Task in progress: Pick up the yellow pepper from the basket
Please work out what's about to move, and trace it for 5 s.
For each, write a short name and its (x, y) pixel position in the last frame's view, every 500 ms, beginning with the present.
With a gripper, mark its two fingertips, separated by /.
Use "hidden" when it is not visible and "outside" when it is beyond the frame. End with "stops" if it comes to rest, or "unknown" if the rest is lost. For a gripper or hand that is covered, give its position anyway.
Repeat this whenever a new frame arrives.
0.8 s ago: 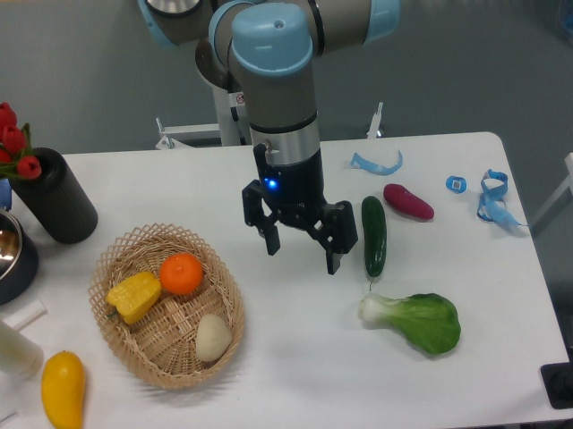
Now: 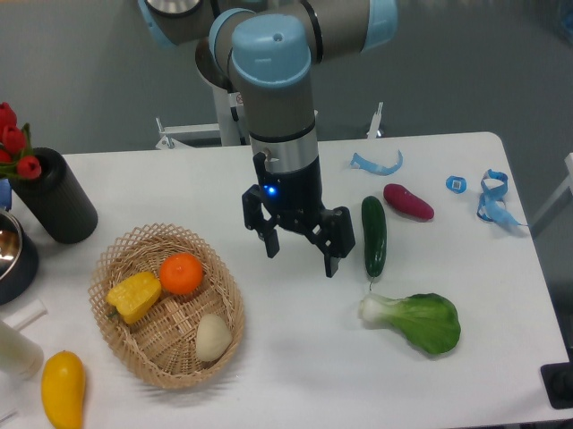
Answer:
yellow bell pepper: (134, 297) (134, 297) (134, 297) (134, 297) (134, 297) (134, 297) (134, 297) (134, 297) (133, 300) (131, 304) (140, 318)
gripper: (330, 272)/(276, 254) (327, 276)/(271, 262) (303, 283)/(248, 268) (262, 288)/(207, 275) (202, 290)/(155, 270) (163, 295)/(124, 268) (153, 303)/(116, 275) (154, 305)/(118, 278) (153, 307)/(118, 280) (138, 304)/(130, 298) (138, 315)/(131, 310)

